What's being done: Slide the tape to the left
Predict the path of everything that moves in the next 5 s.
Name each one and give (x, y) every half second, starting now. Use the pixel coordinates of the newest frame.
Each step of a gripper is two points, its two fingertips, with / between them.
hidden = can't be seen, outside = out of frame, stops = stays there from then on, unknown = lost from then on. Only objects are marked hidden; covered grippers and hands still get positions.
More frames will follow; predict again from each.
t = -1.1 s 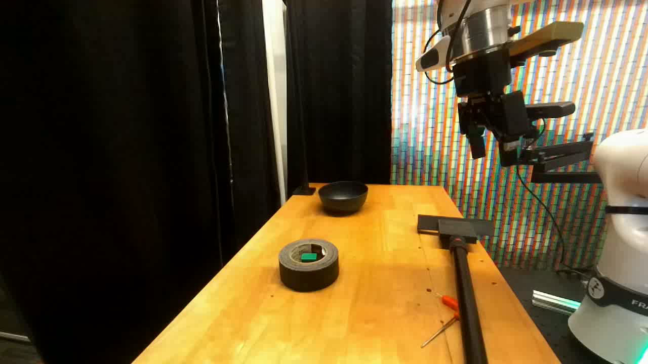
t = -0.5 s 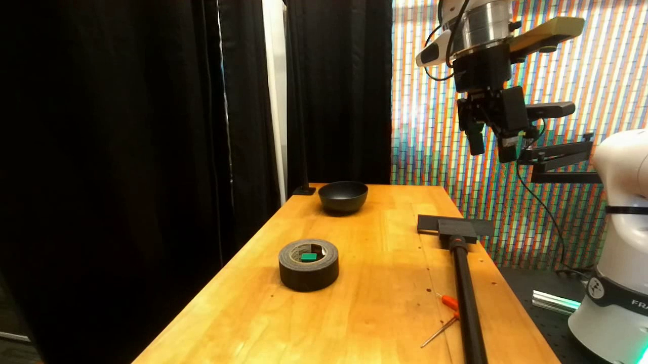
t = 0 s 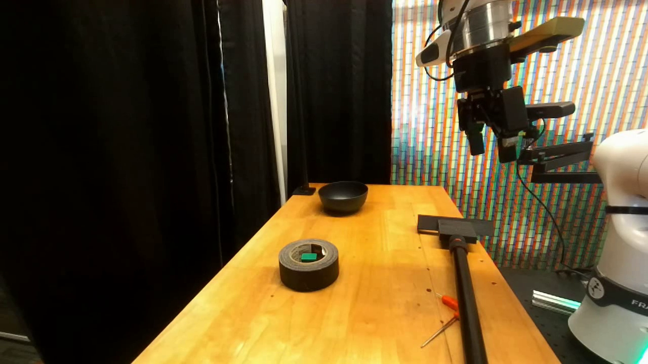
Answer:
gripper: (477, 154)/(505, 161) (436, 170)/(457, 181) (361, 198)/(368, 214) (335, 198)/(336, 211) (327, 212)/(329, 225) (320, 226)/(321, 241) (320, 247)/(323, 265) (321, 257)/(324, 277) (322, 264)/(323, 284) (321, 274)/(322, 284) (315, 279)/(315, 288)

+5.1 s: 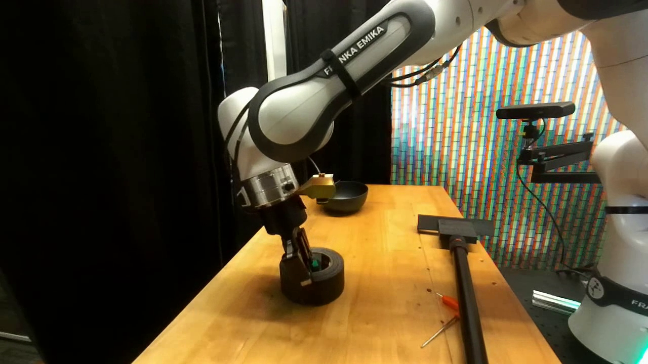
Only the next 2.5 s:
black tape roll: (312, 276) (304, 319) (302, 345) hidden hidden hidden
gripper: (314, 283)/(314, 292) (306, 336)/(305, 353) outside outside outside outside

